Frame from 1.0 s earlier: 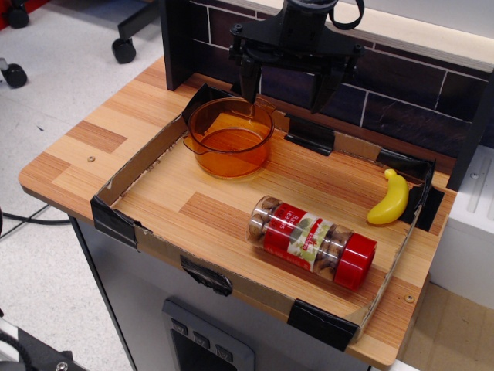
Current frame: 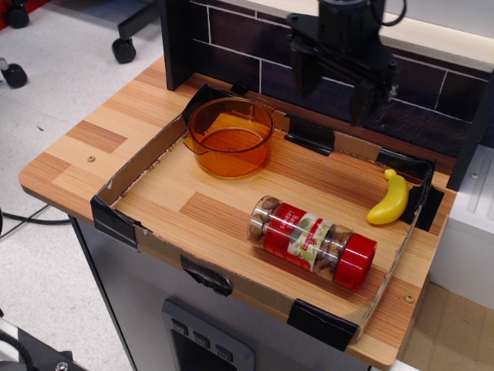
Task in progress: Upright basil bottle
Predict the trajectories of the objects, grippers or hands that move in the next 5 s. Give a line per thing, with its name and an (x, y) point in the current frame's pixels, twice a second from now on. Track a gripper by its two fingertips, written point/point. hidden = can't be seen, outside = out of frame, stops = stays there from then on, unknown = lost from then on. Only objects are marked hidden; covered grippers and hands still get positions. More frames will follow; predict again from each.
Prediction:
basil bottle with red cap: (312, 243) (312, 243) (312, 243) (312, 243) (312, 243) (312, 242) (313, 240) (312, 242) (313, 241) (311, 241) (305, 230)
black robot gripper: (305, 95)/(358, 125) (367, 155)/(391, 197) (370, 198)/(354, 250) (378, 221)/(343, 264) (379, 236)/(347, 281) (375, 241)/(350, 286) (372, 244)/(351, 288) (378, 249)/(355, 295) (383, 254)/(364, 298) (377, 246)/(362, 290) (366, 207)/(351, 249)

